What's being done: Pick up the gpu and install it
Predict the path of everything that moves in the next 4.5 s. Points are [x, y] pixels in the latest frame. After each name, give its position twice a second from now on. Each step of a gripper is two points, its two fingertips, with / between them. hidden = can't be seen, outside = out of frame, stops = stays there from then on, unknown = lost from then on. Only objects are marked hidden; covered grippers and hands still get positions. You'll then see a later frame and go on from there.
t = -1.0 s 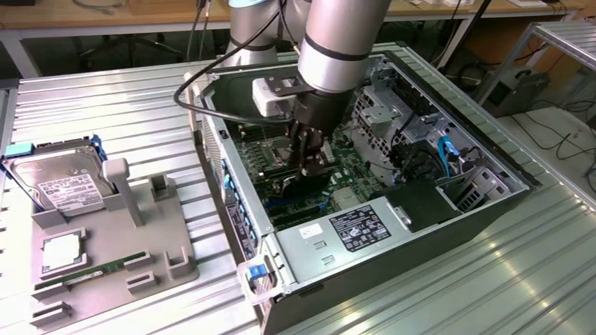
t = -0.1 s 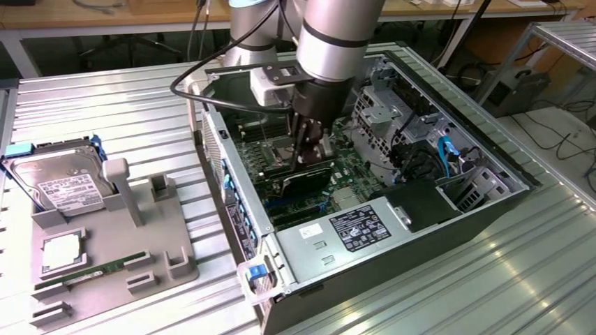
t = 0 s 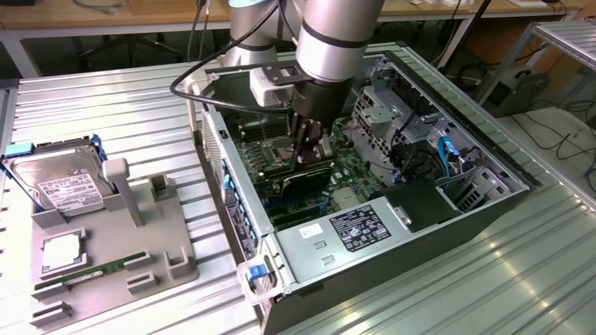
gripper: [298, 167]/[299, 169] [297, 169]/[298, 170] [295, 173]/[296, 174] [293, 175]/[293, 176] [292, 174]/[293, 175] [290, 175]/[291, 176] [290, 177]/[290, 178] [289, 178]/[290, 179] [289, 176]/[290, 177] [291, 168]/[291, 169]

